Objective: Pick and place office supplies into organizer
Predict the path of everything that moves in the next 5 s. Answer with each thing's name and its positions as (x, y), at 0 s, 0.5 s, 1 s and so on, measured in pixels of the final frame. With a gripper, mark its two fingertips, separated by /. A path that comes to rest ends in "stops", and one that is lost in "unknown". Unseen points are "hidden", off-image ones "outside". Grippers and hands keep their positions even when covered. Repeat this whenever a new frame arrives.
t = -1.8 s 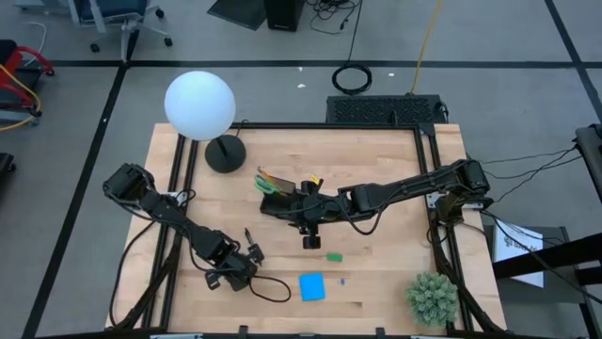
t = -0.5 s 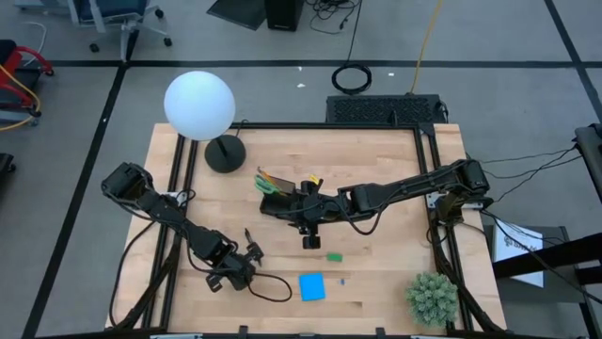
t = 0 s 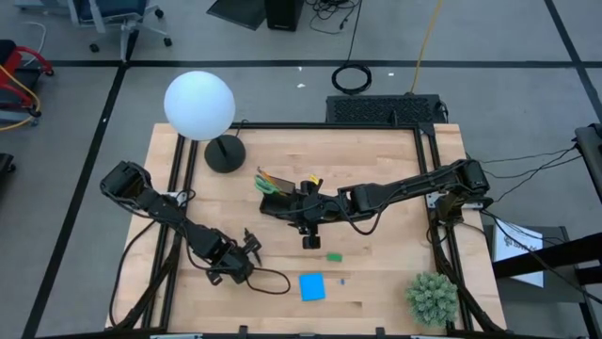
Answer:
brown pencil: hidden (234, 244) (239, 232) (245, 214) (251, 196) (257, 182) (261, 176) (269, 171) (278, 175) (283, 179) (284, 182)
robot's left gripper: (244, 264)/(244, 264) (241, 254)/(241, 254) (248, 240)/(248, 240) (254, 221)/(254, 221) (255, 194)/(255, 194) (256, 183)/(256, 183) (260, 173)/(260, 173) (271, 170)/(271, 170) (280, 174)/(281, 174) (285, 177)/(285, 178) (288, 180)/(288, 180)

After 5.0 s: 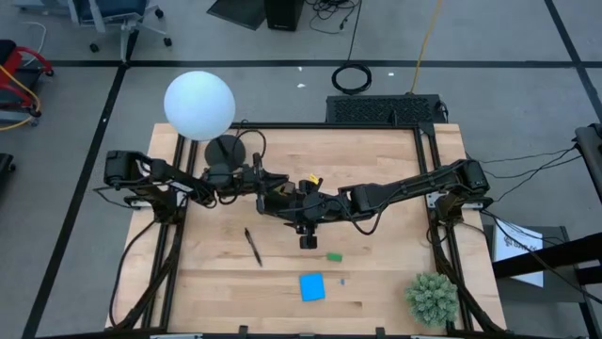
brown pencil: (284, 182) (284, 182) (282, 182) (279, 182) (273, 180) (269, 179) stops
robot's left gripper: (288, 180)/(288, 180) (288, 179)/(289, 182) (288, 180)/(289, 183) (288, 179)/(289, 184) (288, 174)/(289, 186) (284, 175)/(285, 188) (271, 178)/(271, 192) (261, 184)/(261, 198) (257, 206)/(254, 220) (253, 209)/(250, 222) (248, 214)/(244, 228)

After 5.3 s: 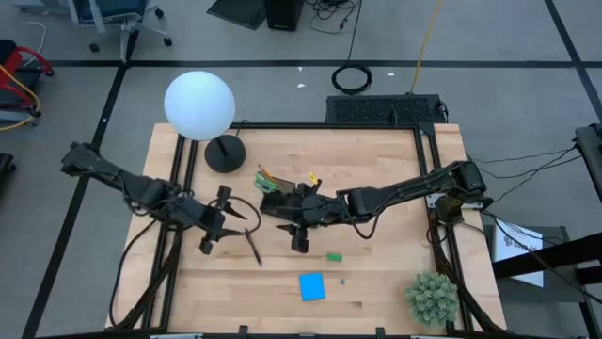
robot's left gripper: (246, 220)/(241, 233) (250, 232)/(243, 243) (249, 238)/(240, 247) (256, 241)/(247, 248) (260, 242)/(250, 249) (259, 244)/(249, 251) (259, 249)/(250, 255) (255, 255)/(254, 255) (255, 255)/(255, 255) (256, 252)/(255, 252) (254, 246)/(254, 246)

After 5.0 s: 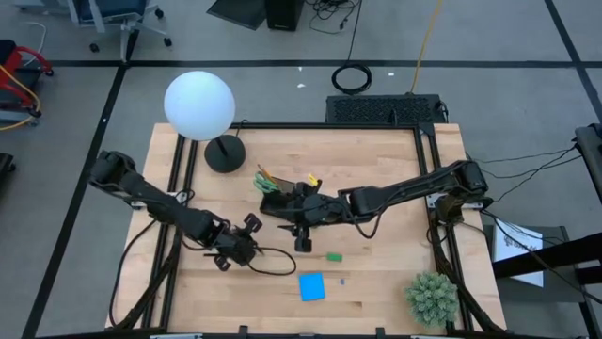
black pen: (255, 247) (257, 240) (256, 224) (257, 209) (260, 200) (262, 200) (274, 215) stops
robot's left gripper: (254, 246)/(254, 246) (253, 239)/(253, 239) (251, 219)/(251, 219) (254, 211)/(254, 211) (261, 198)/(261, 198) (266, 195)/(266, 195) (282, 208)/(282, 208) (287, 210)/(287, 210) (287, 209)/(287, 210) (285, 193)/(284, 197) (254, 169)/(253, 179)
robot's right gripper: (278, 224)/(279, 213) (279, 224)/(280, 212) (280, 225)/(280, 213) (282, 226)/(281, 214) (285, 223)/(283, 213) (279, 219)/(276, 215) (275, 217)/(272, 216) (275, 216)/(272, 215) (274, 214)/(274, 214) stops

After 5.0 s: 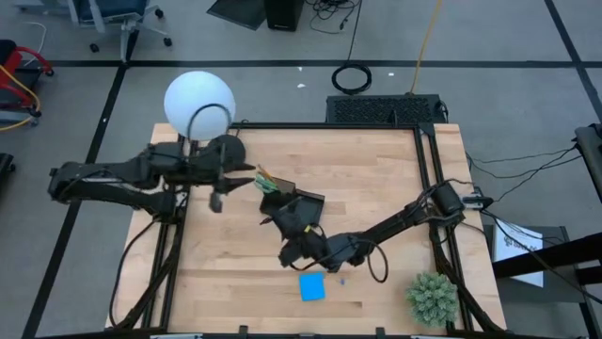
black pen: (274, 216) (293, 195) (293, 189) (289, 184) (283, 184) stops
robot's left gripper: (254, 169)/(253, 179) (246, 187)/(244, 198) (250, 188)/(248, 198) stops
robot's right gripper: (272, 211)/(272, 210) (289, 201)/(289, 199) (293, 188)/(293, 187) (288, 176)/(288, 175) (282, 178)/(282, 176) (277, 177)/(278, 176) (278, 175)/(278, 172) (277, 177)/(278, 173) (267, 193)/(267, 188) (270, 187)/(271, 183) (270, 185)/(270, 181)

